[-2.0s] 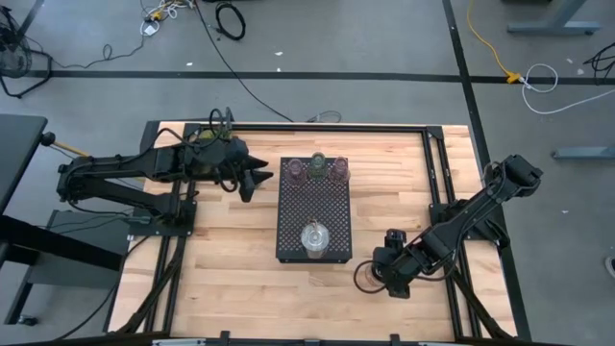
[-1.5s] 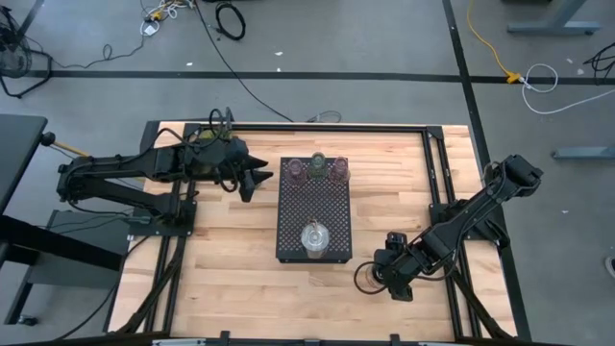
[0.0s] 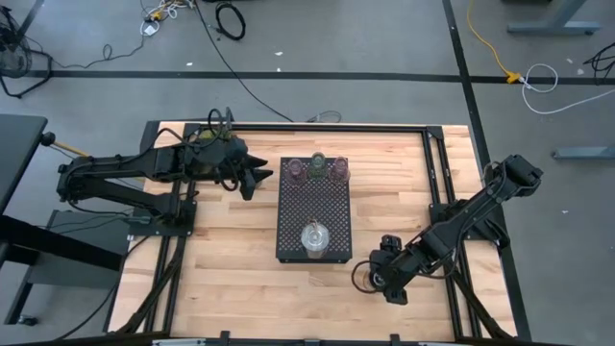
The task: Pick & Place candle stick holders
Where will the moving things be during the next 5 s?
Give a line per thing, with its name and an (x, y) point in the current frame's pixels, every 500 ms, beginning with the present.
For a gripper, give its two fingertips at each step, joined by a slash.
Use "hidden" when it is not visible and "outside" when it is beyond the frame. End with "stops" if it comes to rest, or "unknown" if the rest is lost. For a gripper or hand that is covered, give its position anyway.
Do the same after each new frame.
robot's right gripper: (378, 291)/(377, 264) (381, 296)/(379, 269) (386, 298)/(384, 270) (384, 303)/(383, 275) (379, 306)/(377, 279) (377, 303)/(376, 276) (377, 299)/(377, 275) (379, 291)/(380, 269) (381, 285)/(383, 264) stops

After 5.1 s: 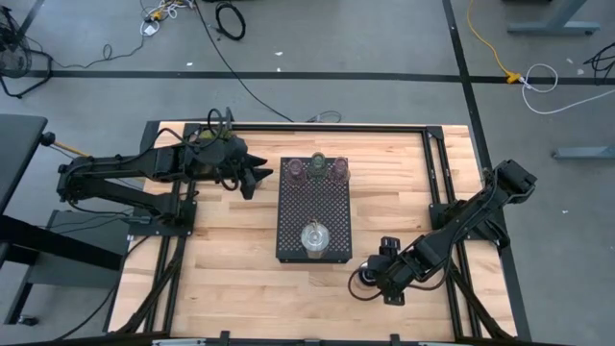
glass candle holder with orange label: (370, 274) (368, 276) (365, 279) (364, 280) (362, 279) (361, 279) stops
robot's right gripper: (378, 287)/(378, 264) (374, 292)/(372, 268) (373, 293)/(373, 270) (374, 292)/(372, 269) (372, 288)/(372, 265) (372, 288)/(372, 265) (373, 289)/(371, 266) (371, 289)/(370, 265) (368, 290)/(367, 265) (364, 292)/(361, 265) (356, 295)/(353, 268)

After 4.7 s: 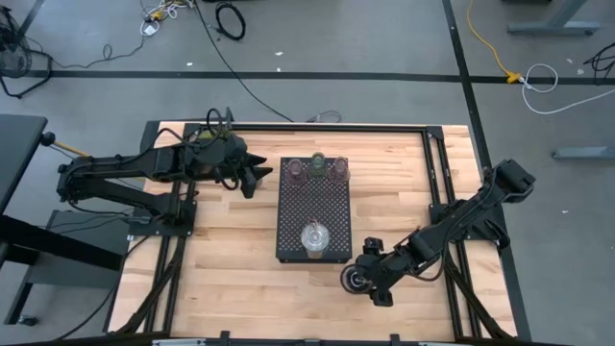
glass candle holder with orange label: (357, 279) (357, 280) (355, 279) (355, 278) (364, 279) (373, 271) (362, 250) (353, 244) (347, 242) (343, 241) (348, 244)
robot's right gripper: (361, 293)/(358, 266) (354, 295)/(352, 268) (351, 294)/(350, 267) (351, 291)/(351, 268) (359, 295)/(358, 272) (370, 283)/(368, 260) (363, 258)/(362, 233) (348, 254)/(347, 229) (343, 251)/(343, 226) (342, 251)/(342, 226) (340, 251)/(340, 223)

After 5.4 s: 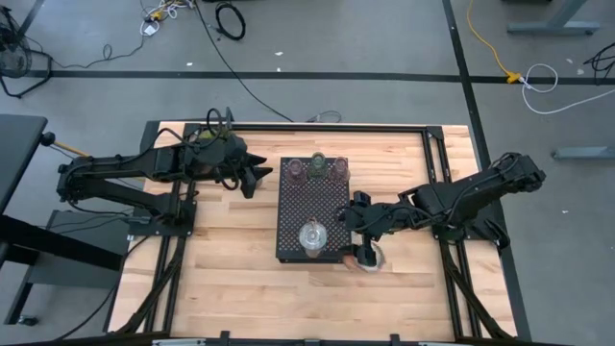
glass candle holder with orange label: (366, 258) (382, 282) (382, 280) (382, 279) (382, 279) (382, 283) (381, 287) (380, 288) (379, 289) (379, 281) (375, 276)
robot's right gripper: (338, 249)/(337, 221) (340, 249)/(340, 222) (354, 245)/(356, 218) (374, 256)/(377, 230) (385, 278)/(389, 253) (390, 297)/(394, 274) (391, 303)/(396, 281) (386, 299)/(392, 279) (385, 295)/(392, 275) (381, 294)/(389, 274) (378, 290)/(386, 272)

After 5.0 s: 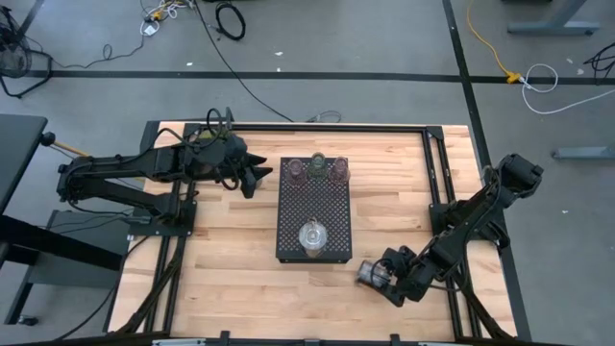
glass candle holder with orange label: (375, 276) (381, 272) (399, 249) (380, 235) (364, 233) (351, 229) (347, 217) (344, 214) (341, 215) stops
robot's right gripper: (378, 290)/(386, 272) (385, 286)/(391, 268) (407, 263)/(411, 242) (390, 248)/(392, 226) (378, 244)/(379, 221) (363, 238)/(364, 217) (357, 225)/(361, 205) (357, 224)/(361, 204) (345, 221)/(349, 198) (332, 218)/(335, 199) (327, 213)/(330, 195)

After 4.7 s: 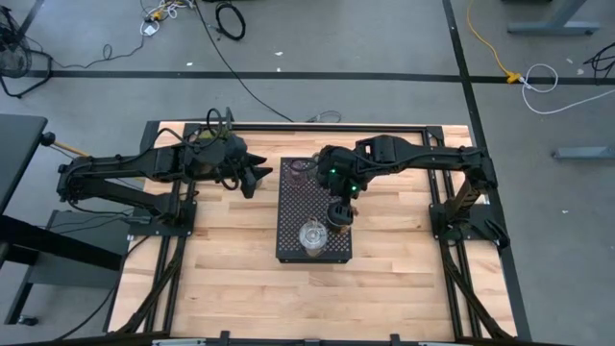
robot's left gripper: (267, 160)/(272, 168) (267, 160)/(272, 168) (267, 160)/(272, 168) (267, 160)/(272, 168) (271, 163)/(275, 171) (234, 160)/(241, 169) (234, 160)/(241, 167) (242, 162)/(251, 170) (240, 161)/(255, 173) stops
robot's right gripper: (328, 215)/(331, 196) (327, 217)/(329, 198) (322, 246)/(319, 225) (312, 238)/(315, 217) (312, 231)/(322, 213) (324, 244)/(337, 226) (330, 246)/(342, 227) (337, 253)/(348, 233) stops

